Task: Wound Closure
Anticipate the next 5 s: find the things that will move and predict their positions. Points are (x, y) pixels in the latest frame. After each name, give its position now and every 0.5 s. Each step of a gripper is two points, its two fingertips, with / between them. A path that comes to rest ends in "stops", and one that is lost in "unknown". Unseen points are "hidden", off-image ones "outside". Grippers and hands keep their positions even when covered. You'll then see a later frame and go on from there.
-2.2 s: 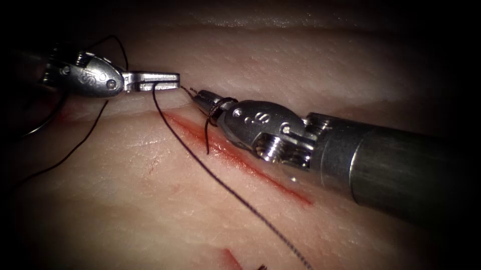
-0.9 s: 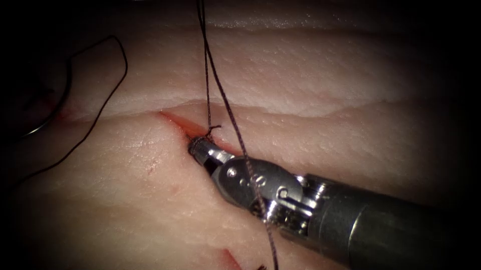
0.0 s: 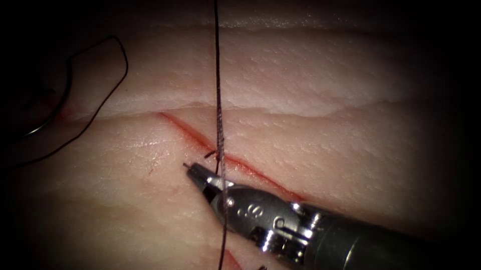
black suture thread: (194, 116) (184, 116) (184, 116) (184, 116) (154, 118) (114, 117) (118, 109) (119, 116) (119, 130) (126, 137) (133, 142)
left gripper: outside outside outside outside outside (140, 48)/(140, 58) (132, 72)/(132, 83) (138, 119)/(137, 131) (145, 147)/(144, 158) (150, 140)/(148, 149) (154, 130)/(153, 139)
right gripper: (193, 165)/(188, 172) (183, 169)/(177, 176) (181, 166)/(165, 188) (180, 163)/(154, 199) (187, 147)/(158, 191) (190, 130)/(170, 169) (156, 134)/(154, 141) (133, 111)/(130, 119) (127, 92)/(124, 101) (122, 90)/(120, 99) (124, 95)/(124, 105)

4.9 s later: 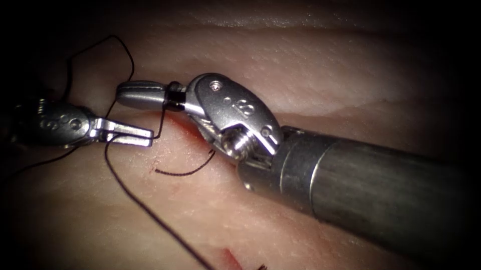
black suture thread: (132, 143) (141, 139) (147, 139) (146, 139) (143, 139) (143, 143) (133, 146) (123, 150) (113, 154) (124, 161) (132, 169)
curved suture needle: (58, 110) (58, 110) (58, 110) (58, 110) (58, 110) (58, 110) (61, 111) (63, 112) (66, 113) (72, 126) (72, 133)
left gripper: (153, 134)/(152, 143) (161, 116)/(160, 124) (174, 106)/(172, 115) (169, 113)/(167, 121) (159, 113)/(158, 121) (153, 124)/(151, 133) (127, 157)/(126, 166) (102, 191)/(100, 200) (77, 224)/(74, 233) (32, 242)/(29, 251) outside
right gripper: (118, 88)/(117, 97) (145, 124)/(146, 132) (153, 151)/(157, 159) (152, 155)/(156, 166) (150, 160)/(156, 183) (153, 153)/(162, 195) (169, 146)/(176, 176) (185, 139)/(190, 158) (201, 132)/(204, 140) (211, 118)/(213, 125) (219, 113)/(221, 121)

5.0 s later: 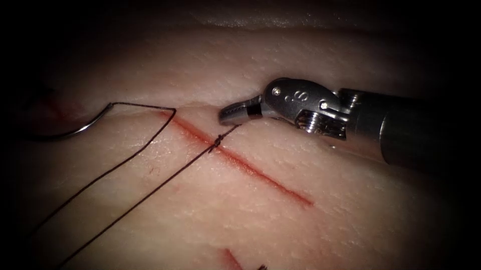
black suture thread: (132, 169) (134, 174) (134, 175) (138, 174) (143, 174) (141, 161) (134, 151) (138, 137) (130, 142) (127, 147) (144, 149)
curved suture needle: (72, 133) (72, 139) stops
left gripper: outside outside outside outside (55, 235)/(53, 248) (132, 135)/(130, 151) (168, 65)/(167, 77) (165, 51)/(165, 64) (173, 49)/(172, 60) (181, 53)/(179, 63) (186, 83)/(185, 92)
right gripper: (219, 113)/(221, 121) (219, 110)/(220, 117) (219, 111)/(220, 119) (223, 99)/(223, 121) (228, 83)/(226, 124) (226, 76)/(219, 121) (177, 70)/(175, 78) (131, 80)/(129, 89) (119, 88)/(117, 97) (118, 89)/(114, 104) (164, 64)/(146, 102)

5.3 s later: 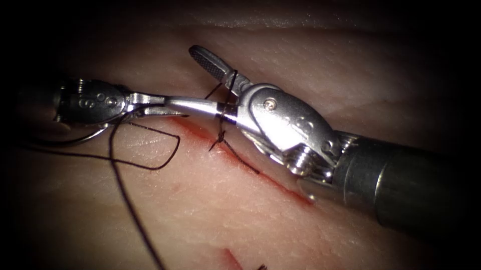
black suture thread: (154, 150) (177, 151) (177, 160) (175, 164) (174, 167) (170, 165) (167, 156) (185, 149) (203, 142) (210, 139) (209, 139)
left gripper: (189, 101)/(189, 110) (198, 151)/(198, 160) (203, 156)/(202, 165) (206, 161)/(205, 170) (201, 167)/(201, 175) (193, 163)/(191, 172) (177, 150)/(175, 159) outside outside outside outside
right gripper: (191, 49)/(165, 101) (218, 65)/(207, 79) (233, 104)/(225, 115) (243, 117)/(228, 144) (240, 136)/(227, 161) (233, 143)/(229, 162) (234, 146)/(233, 152) (223, 154)/(221, 161) (212, 163)/(210, 170) (206, 172)/(203, 179) (203, 181)/(200, 187)

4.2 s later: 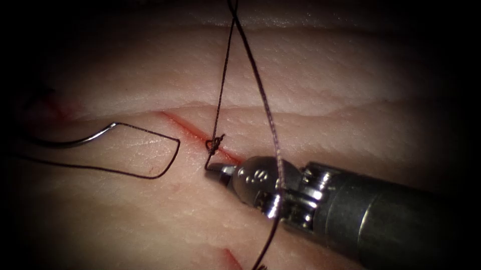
black suture thread: (210, 139) (210, 139) (209, 140) (210, 141) (200, 137) (174, 133) (157, 131) (154, 131) (153, 133) (151, 134) (148, 136)
left gripper: outside outside outside outside outside outside (205, 32)/(204, 44) (192, 46)/(191, 58) (188, 57)/(186, 70) (183, 69)/(181, 82) (183, 81)/(181, 95)
right gripper: (208, 167)/(205, 173) (205, 175)/(202, 182) (200, 187)/(197, 194) (193, 191)/(184, 213) (203, 171)/(182, 215) (230, 144)/(206, 192) (242, 117)/(216, 165) (232, 92)/(207, 132) (215, 88)/(190, 127) (198, 84)/(174, 122) (183, 91)/(170, 112)

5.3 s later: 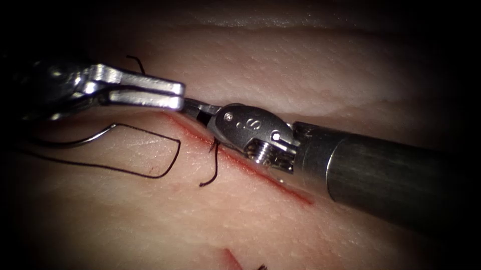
black suture thread: (147, 137) (177, 158) (207, 178) (207, 184) (188, 173) (170, 175) (152, 178) (150, 175) (154, 178) (157, 185) (150, 191)
left gripper: (184, 89)/(183, 103) (265, 163)/(262, 178) (346, 238)/(342, 253) (396, 245)/(368, 269) (323, 202)/(304, 269) (231, 205)/(219, 269) (139, 207)/(134, 268) (72, 217)/(64, 265) (75, 242)/(66, 265) (157, 160)/(158, 236) (189, 139)/(194, 191)
right gripper: (176, 99)/(173, 105) (270, 90)/(256, 113) (364, 80)/(339, 121) (351, 87)/(325, 127) (337, 89)/(312, 127) (328, 94)/(303, 133) (320, 99)/(294, 138) (313, 105)/(288, 145) (313, 106)/(287, 146) (306, 108)/(280, 151) (292, 106)/(265, 152)

